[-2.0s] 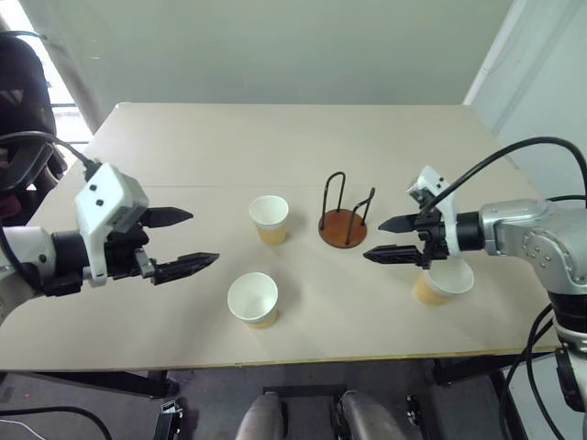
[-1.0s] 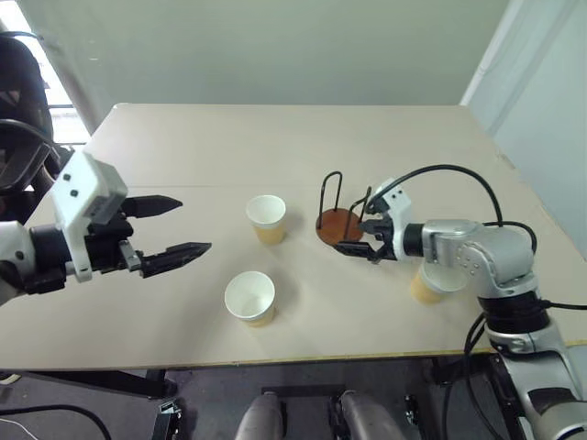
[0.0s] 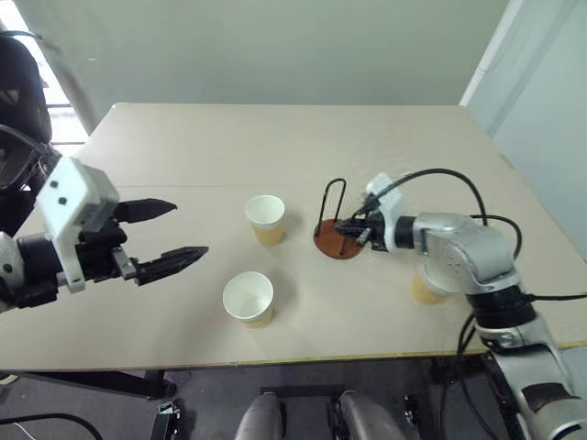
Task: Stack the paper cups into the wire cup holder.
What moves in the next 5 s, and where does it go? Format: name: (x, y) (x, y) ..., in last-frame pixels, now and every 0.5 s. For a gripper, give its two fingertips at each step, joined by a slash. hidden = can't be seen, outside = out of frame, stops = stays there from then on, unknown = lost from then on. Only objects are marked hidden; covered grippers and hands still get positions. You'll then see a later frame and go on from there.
wire cup holder with wooden base: (341, 222) (331, 256) (323, 282) (325, 283) (325, 285) (324, 285) (324, 285) (323, 285) stops
yellow and white paper cup: (439, 279) (437, 278) (435, 278) (437, 278) (439, 278) (438, 278) (424, 271) (384, 252) (344, 233) (333, 235) (329, 236)
left gripper: (177, 207)/(209, 247) (182, 207)/(212, 249) (186, 206)/(215, 249) (189, 194)/(215, 240) (210, 193)/(225, 243) (229, 219)/(235, 270) (218, 220)/(226, 271) (213, 225)/(223, 276) (207, 230)/(220, 281) (208, 237)/(221, 289) (205, 240)/(220, 294)
right gripper: (337, 224)/(334, 228) (333, 260)/(332, 265) (330, 287)/(332, 296) (366, 252)/(377, 298) (421, 236)/(428, 288) (433, 273)/(437, 320) (416, 270)/(418, 310) (388, 251)/(386, 283) (361, 232)/(353, 257) (350, 234)/(343, 257) (349, 234)/(341, 257)

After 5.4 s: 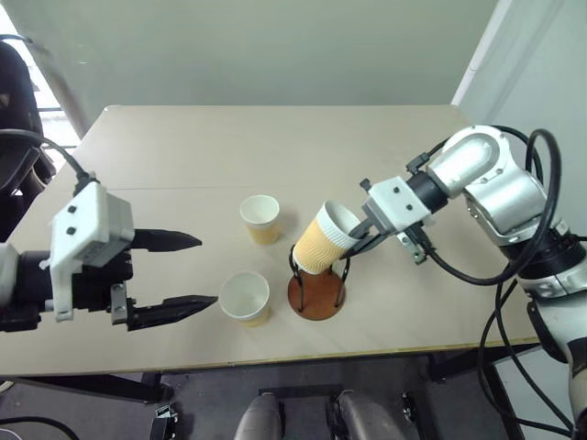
wire cup holder with wooden base: (317, 284) (318, 284) (319, 283) (321, 283) (320, 284) (321, 285) (322, 285) (322, 285) (323, 285) (327, 285) (329, 287)
yellow and white paper cup: (327, 237) (328, 237) (324, 258) (324, 272) (323, 273) (324, 274) (325, 274) (325, 274) (325, 274) (329, 274) (331, 276)
yellow and white paper cup: (245, 299) (245, 299) (245, 299) (247, 299) (246, 300) (247, 301) (243, 303) (241, 301) (232, 277) (261, 205) (325, 195)
left gripper: (203, 243)/(218, 298) (203, 241)/(219, 296) (205, 246)/(219, 302) (214, 277)/(218, 333) (230, 286)/(225, 341) (246, 299)/(237, 352) (245, 318)/(244, 333) (242, 318)/(243, 324) (229, 283)/(231, 289) (254, 210)/(256, 217) (314, 203)/(313, 212)
right gripper: (348, 235)/(340, 258) (349, 236)/(342, 257) (338, 242)/(352, 263) (355, 209)/(381, 263) (422, 200)/(447, 270) (446, 195)/(466, 271) (446, 195)/(462, 270) (441, 194)/(455, 268) (442, 195)/(457, 268) (448, 195)/(460, 267) (458, 199)/(460, 270)

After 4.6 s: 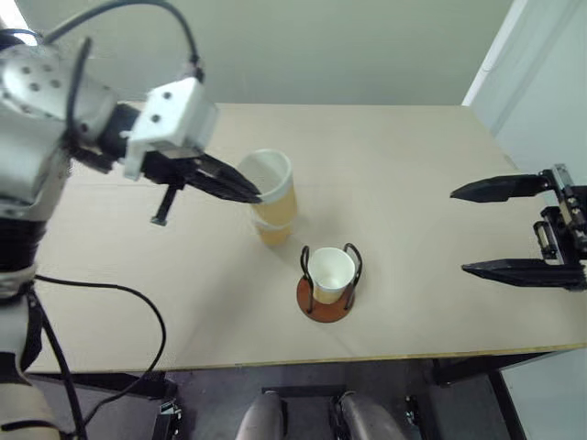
wire cup holder with wooden base: (328, 285) (330, 287) (335, 289) (336, 288) (336, 287) (337, 287) stops
yellow and white paper cup: (330, 274) (332, 276) (338, 279) (339, 278) (340, 278) (341, 278) stops
yellow and white paper cup: (269, 188) (327, 201) (339, 230) (340, 246) (342, 263) (343, 271) stops
yellow and white paper cup: (271, 220) (271, 222) (275, 222) (277, 221) (278, 221) (280, 221) (281, 220) (283, 220) (284, 206) (309, 199) (344, 230)
left gripper: (260, 193)/(262, 202) (316, 209)/(314, 217) (325, 234)/(321, 242) (329, 240)/(318, 252) (334, 247)/(316, 261) (332, 242)/(308, 266) (308, 235)/(293, 253) (284, 228)/(279, 240) (280, 210)/(281, 217) (299, 203)/(301, 212) (332, 228)/(325, 242)
right gripper: (449, 195)/(460, 267) (461, 201)/(462, 275) (474, 212)/(472, 292) (478, 213)/(472, 293) (481, 215)/(472, 295) (481, 214)/(471, 293) (478, 212)/(468, 290) (474, 210)/(466, 287) (475, 210)/(467, 287) (490, 213)/(482, 290) (510, 219)/(500, 296)

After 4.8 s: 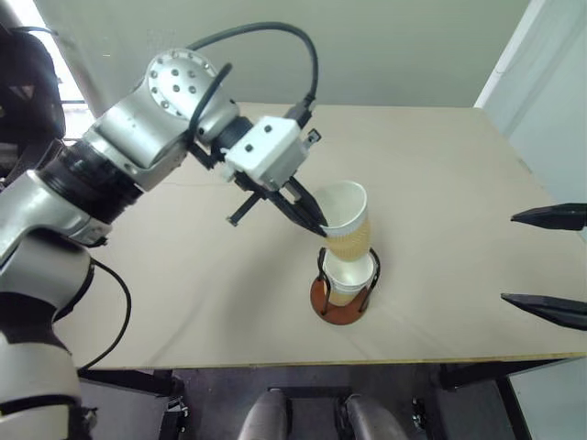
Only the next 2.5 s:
wire cup holder with wooden base: (342, 287) (342, 287) (342, 287) (338, 288) (333, 285) (328, 284)
yellow and white paper cup: (346, 278) (346, 278) (346, 278) (340, 279) (335, 277) (331, 276)
yellow and white paper cup: (348, 271) (348, 271) (348, 271) (342, 273) (336, 271) (331, 270)
yellow and white paper cup: (342, 221) (346, 243) (349, 265) (343, 267) (337, 265) (332, 264)
left gripper: (327, 225)/(327, 236) (339, 231)/(323, 249) (351, 237)/(320, 262) (266, 203)/(252, 246) (178, 203)/(191, 241) (153, 220)/(172, 259)
right gripper: (510, 218)/(501, 295) (510, 220)/(498, 298) (510, 223)/(495, 302) (524, 214)/(511, 275) (528, 197)/(520, 245) (506, 182)/(504, 228)

